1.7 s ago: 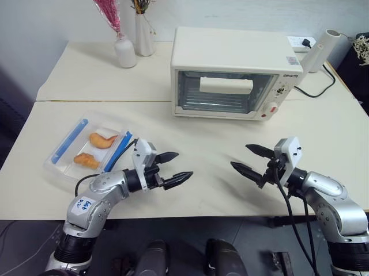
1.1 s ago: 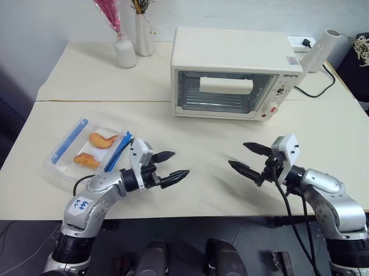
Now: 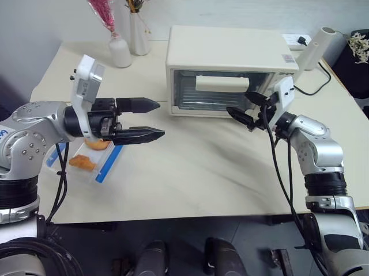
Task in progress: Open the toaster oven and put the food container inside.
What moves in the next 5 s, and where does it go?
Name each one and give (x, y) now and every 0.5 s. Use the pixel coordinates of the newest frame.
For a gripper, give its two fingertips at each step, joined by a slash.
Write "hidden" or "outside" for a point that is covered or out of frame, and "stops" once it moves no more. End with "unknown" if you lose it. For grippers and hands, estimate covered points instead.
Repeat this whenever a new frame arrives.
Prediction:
glass toaster oven door with white handle: (222, 93) (218, 98) (215, 102) (214, 111) (214, 126) (213, 137) stops
clear food container with blue clips: (89, 150) (89, 150) (89, 150) (89, 150) (89, 150) (89, 150) (89, 150) (89, 150) (89, 150) (92, 152) (102, 144)
curved fried shrimp: (102, 141) (102, 141) (102, 141) (102, 141) (102, 141) (102, 141) (102, 141) (102, 141) (102, 141) (107, 144) (115, 144)
fried chicken piece: (86, 160) hidden hidden hidden hidden (86, 160) (86, 160) (86, 160) (86, 160) (88, 161) (91, 155)
left gripper: (160, 106)/(165, 133) (167, 90)/(169, 107) (173, 74)/(172, 82) (176, 93)/(177, 96) (180, 118)/(182, 121) (173, 129)/(177, 133) (119, 83)/(133, 96) (89, 111)/(105, 125) (77, 143)/(86, 156) (78, 164)/(80, 172) (77, 157)/(81, 160)
right gripper: (243, 94)/(226, 108) (239, 101)/(221, 115) (235, 107)/(216, 123) (245, 111)/(226, 127) (264, 116)/(245, 134) (275, 118)/(258, 138) (255, 113)/(244, 135) (245, 112)/(236, 135) (237, 113)/(230, 135) (238, 114)/(231, 137) (246, 117)/(238, 140)

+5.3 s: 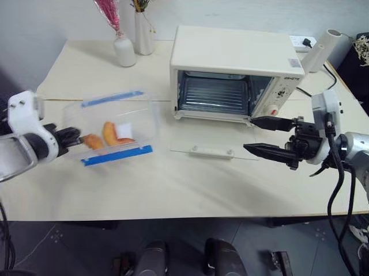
glass toaster oven door with white handle: (213, 137) (213, 137) (213, 137) (213, 137) (213, 137) (213, 137) (213, 137) (213, 137) (213, 137) (216, 120) (220, 93)
clear food container with blue clips: (112, 127) (187, 137) (214, 132) (222, 129) (221, 128) (219, 125) (215, 117) (215, 107) (216, 96) (216, 93) (216, 91)
curved fried shrimp: (114, 136) (175, 144) (199, 138) (209, 136) (208, 135) (206, 132) (202, 125) (205, 113) (207, 102) hidden hidden
fried chicken piece: (93, 143) (158, 140) (184, 133) (194, 129) (193, 128) (192, 128) (187, 124) (189, 113) (191, 102) (192, 97) (192, 92)
left gripper: (80, 132)/(82, 140) (154, 123)/(152, 133) (182, 116)/(180, 123) (188, 99)/(189, 105) (181, 94)/(187, 97) (189, 129)/(193, 132) (194, 143)/(195, 146) (178, 122)/(181, 130) (163, 102)/(167, 114) (156, 101)/(159, 123) (154, 99)/(157, 127)
right gripper: (250, 121)/(243, 145) (268, 121)/(256, 146) (281, 126)/(266, 149) (286, 127)/(270, 149) (278, 133)/(265, 150) (256, 144)/(251, 152) (242, 143)/(240, 145) (244, 151)/(243, 153) (247, 159)/(246, 161) (253, 143)/(252, 146) (265, 106)/(262, 109)

